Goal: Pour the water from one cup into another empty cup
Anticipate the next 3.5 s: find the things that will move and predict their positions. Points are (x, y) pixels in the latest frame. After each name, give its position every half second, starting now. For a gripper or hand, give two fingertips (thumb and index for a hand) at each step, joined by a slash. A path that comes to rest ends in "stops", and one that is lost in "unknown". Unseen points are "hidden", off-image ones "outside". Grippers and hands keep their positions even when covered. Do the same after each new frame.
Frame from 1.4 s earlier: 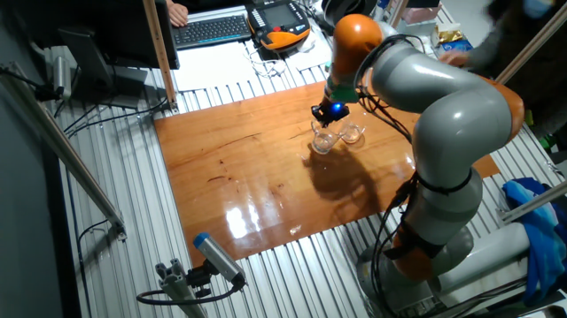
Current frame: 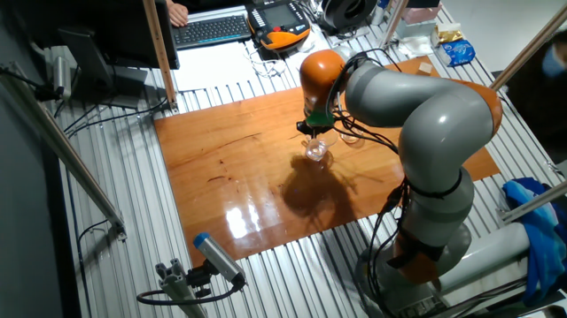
human hand on the left: (187, 15)/(185, 24) (187, 15)/(185, 24) (187, 15)/(185, 24) (187, 15)/(185, 24) (187, 15)/(185, 24) (187, 15)/(185, 24) (200, 14)/(198, 23) (213, 13)/(211, 23)
gripper: (312, 136)/(313, 136) (312, 136)/(313, 136) (310, 136)/(315, 136) (306, 132)/(319, 134) (318, 128)/(326, 129) (332, 129)/(332, 129) stops

